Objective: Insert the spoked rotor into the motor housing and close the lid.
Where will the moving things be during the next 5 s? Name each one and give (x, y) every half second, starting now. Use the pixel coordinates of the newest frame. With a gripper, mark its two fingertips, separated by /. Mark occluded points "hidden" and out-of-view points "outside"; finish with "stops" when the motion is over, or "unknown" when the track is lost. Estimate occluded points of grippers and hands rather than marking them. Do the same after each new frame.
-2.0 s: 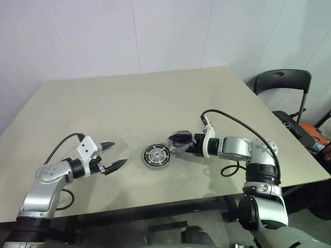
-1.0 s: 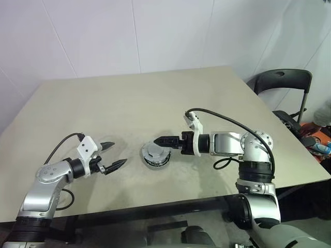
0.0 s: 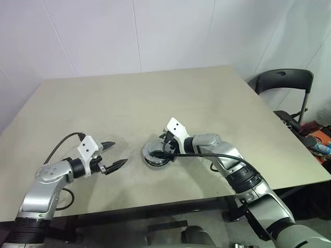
right gripper: (149, 153)/(159, 136) (148, 157)/(157, 140) (152, 151)/(156, 142) (153, 147)/(154, 144) (150, 151)/(155, 139) (150, 156)/(158, 138) (151, 157)/(158, 141) (151, 157)/(157, 142) (151, 159)/(156, 143) (152, 160)/(156, 144) (152, 161)/(157, 145)

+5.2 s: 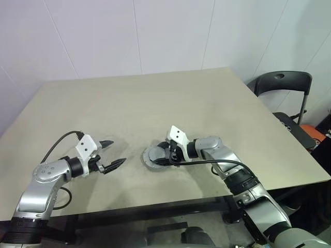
left gripper: (114, 142)/(127, 158) (121, 141)/(131, 153) (134, 142)/(139, 148) (146, 146)/(148, 147) (147, 151)/(148, 152) (147, 153)/(148, 154) (148, 153)/(149, 154) (148, 153)/(149, 155) (148, 154)/(149, 155) (146, 154)/(147, 156) (136, 147)/(137, 148)
right gripper: (152, 162)/(157, 146) (152, 162)/(157, 146) (152, 162)/(157, 146) (152, 162)/(157, 146) (152, 162)/(157, 146) (153, 159)/(159, 144) (165, 154)/(168, 148) (169, 151)/(175, 156) (163, 151)/(172, 159) (165, 151)/(169, 156) (164, 152)/(167, 156)

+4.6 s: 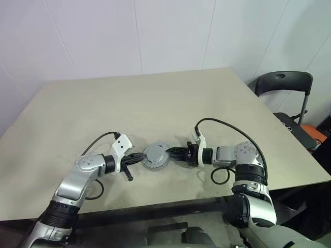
round gray lid: (156, 154) (154, 157) (154, 150) (148, 143) (143, 142) (139, 148) (139, 148) (138, 154) (113, 150) (95, 149) (82, 141)
round motor housing with rotor: (156, 158) (154, 159) (154, 153) (148, 145) (143, 144) (139, 150) (139, 150) (138, 156) (114, 153) (96, 152) (83, 145)
left gripper: (145, 154)/(146, 156) (133, 145)/(135, 147) (125, 144)/(125, 148) (129, 146)/(129, 154) (131, 142)/(131, 154) (137, 141)/(134, 149) (136, 141)/(134, 149) (136, 147)/(133, 155) (109, 144)/(109, 152) (90, 144)/(91, 153) (77, 137)/(79, 146)
right gripper: (165, 151)/(169, 156) (163, 152)/(166, 156) (164, 146)/(168, 151) (160, 138)/(164, 143) (155, 136)/(159, 141) (148, 137)/(154, 143) (148, 137)/(154, 143) (152, 139)/(160, 145) (160, 149)/(168, 137) (160, 154)/(166, 134) (159, 155)/(164, 135)

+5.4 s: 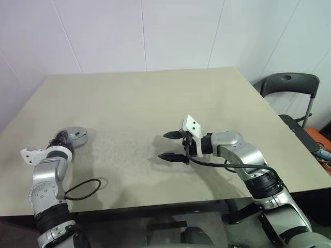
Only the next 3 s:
round gray lid: (71, 135) (75, 139) (78, 142) (81, 144) (76, 144) (74, 143) (72, 142)
round motor housing with rotor: (72, 139) (75, 142) (78, 145) (81, 147) (77, 147) (75, 146) (72, 145)
left gripper: (66, 131)/(69, 141) (80, 133)/(83, 140) (96, 133)/(100, 139) (113, 134)/(117, 137) (114, 131)/(121, 136) (106, 130)/(118, 138) (98, 129)/(115, 140)
right gripper: (158, 156)/(163, 136) (159, 155)/(164, 136) (160, 155)/(166, 136) (161, 154)/(167, 135) (168, 151)/(174, 133) (173, 149)/(180, 132) (178, 148)/(185, 131)

